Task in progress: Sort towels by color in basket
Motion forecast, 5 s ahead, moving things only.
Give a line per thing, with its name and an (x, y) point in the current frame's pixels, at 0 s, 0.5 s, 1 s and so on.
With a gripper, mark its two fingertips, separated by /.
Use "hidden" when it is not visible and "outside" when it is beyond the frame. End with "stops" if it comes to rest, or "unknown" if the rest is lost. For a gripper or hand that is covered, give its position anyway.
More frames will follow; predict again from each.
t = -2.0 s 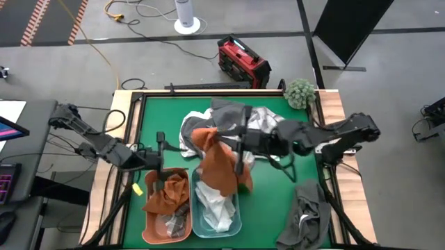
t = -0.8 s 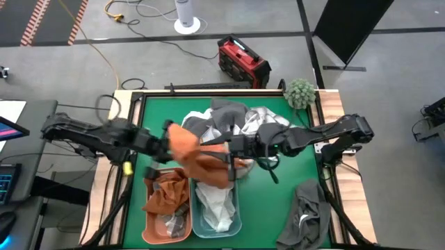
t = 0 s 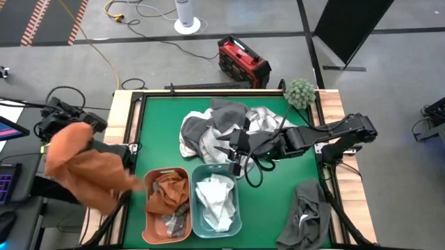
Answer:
orange towel: (88, 170) (133, 176) (144, 185) (156, 194) (165, 200) (164, 199) (167, 199) (169, 198) (166, 195) (170, 194) (170, 194)
robot's left gripper: (70, 163)/(69, 164) (101, 156)/(101, 156) (136, 198)/(135, 199) (168, 196)/(168, 196) (174, 191)/(174, 191) (175, 185)/(172, 192) (168, 182)/(164, 193) (167, 203)/(161, 213) (174, 193)/(169, 202) (156, 187)/(152, 198) (146, 188)/(143, 198)
robot's right gripper: (214, 146)/(216, 138) (216, 143)/(218, 135) (218, 151)/(220, 143) (228, 157)/(231, 149) stops

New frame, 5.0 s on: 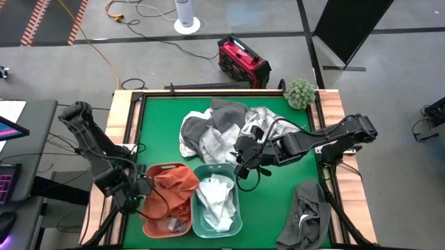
robot's left gripper: (146, 188)/(143, 198) (153, 201)/(150, 206) (159, 200)/(159, 200) (170, 196)/(170, 196) (173, 192)/(170, 199) (170, 189)/(165, 201) (158, 181)/(154, 192) (165, 202)/(157, 213) (176, 195)/(171, 205) (175, 196)/(169, 206) (185, 184)/(182, 195)

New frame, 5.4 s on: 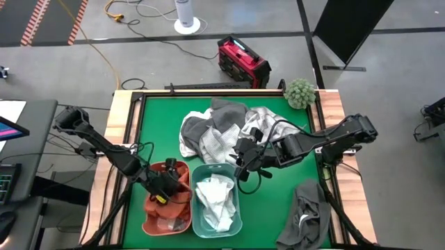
robot's left gripper: (185, 181)/(183, 191) (181, 188)/(177, 198) (186, 205)/(180, 216) (186, 213)/(185, 214) (158, 201)/(158, 201) (161, 178)/(161, 178) (172, 186)/(172, 186) (178, 188)/(178, 188) (182, 180)/(182, 180) (183, 174)/(183, 174) (181, 167)/(181, 167)
robot's right gripper: (229, 156)/(232, 149) (229, 156)/(232, 149) (229, 156)/(232, 149) (229, 156)/(232, 149) (229, 156)/(232, 149) (229, 156)/(232, 149) (229, 156)/(232, 148) (198, 177)/(199, 169) (178, 185)/(178, 177) (175, 195)/(175, 187) (182, 205)/(182, 197)

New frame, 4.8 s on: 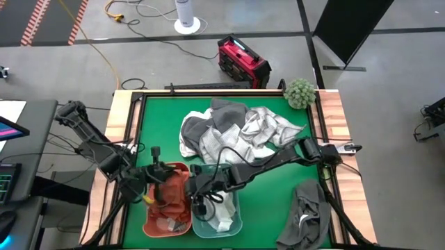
robot's left gripper: (181, 169)/(181, 169) (181, 178)/(181, 178) (179, 180)/(179, 182) (178, 176)/(177, 187) (172, 177)/(168, 190) (177, 184)/(175, 196) (182, 188)/(179, 199) (173, 183)/(170, 195) (172, 160)/(172, 173) (170, 152)/(171, 164) (170, 149)/(171, 162)
robot's right gripper: (181, 201)/(180, 193) (183, 205)/(182, 197) (185, 200)/(184, 192) (195, 191)/(195, 183) (201, 184)/(201, 176) (201, 184)/(201, 176) (202, 185)/(202, 177) (223, 172)/(224, 164) (239, 149)/(241, 142) (243, 147)/(245, 141) (243, 148)/(243, 148)

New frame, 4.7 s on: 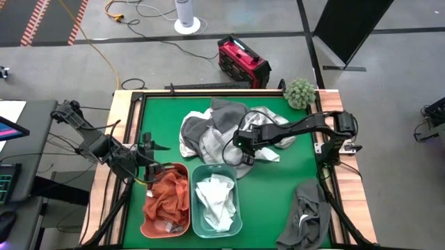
light grey towel: (225, 149) (225, 149) (217, 176) (217, 187) (217, 195) stops
light grey towel: (259, 126) (259, 126) (259, 126) (259, 126) (259, 126) (259, 126) (259, 126) (258, 127) (257, 129) (257, 130) (239, 145)
robot's left gripper: (171, 150)/(171, 162) (170, 148)/(170, 161) (169, 144)/(170, 156) (168, 137)/(170, 149) (169, 139)/(171, 152) (169, 140)/(171, 152) stops
robot's right gripper: (244, 150)/(244, 147) (238, 148)/(238, 148) (237, 179)/(237, 178) (240, 193)/(240, 192) (211, 175)/(211, 174) (213, 190)/(213, 189) (215, 194)/(214, 185) (239, 154)/(243, 141) (256, 134)/(260, 124) (253, 137)/(253, 137) (238, 143)/(238, 143)

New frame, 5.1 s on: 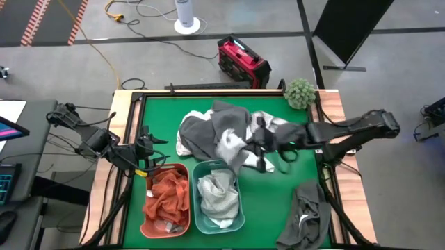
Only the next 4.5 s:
light grey towel: (234, 149) (232, 197) (221, 196) (213, 195) (218, 197) stops
robot's right gripper: (236, 147)/(236, 146) (231, 180)/(231, 179) (207, 181)/(207, 180) (207, 187)/(206, 186) (216, 179)/(216, 178) (214, 179)/(214, 176) (222, 179)/(222, 165) (254, 153)/(260, 141) (274, 143)/(280, 134) (279, 142)/(285, 135)

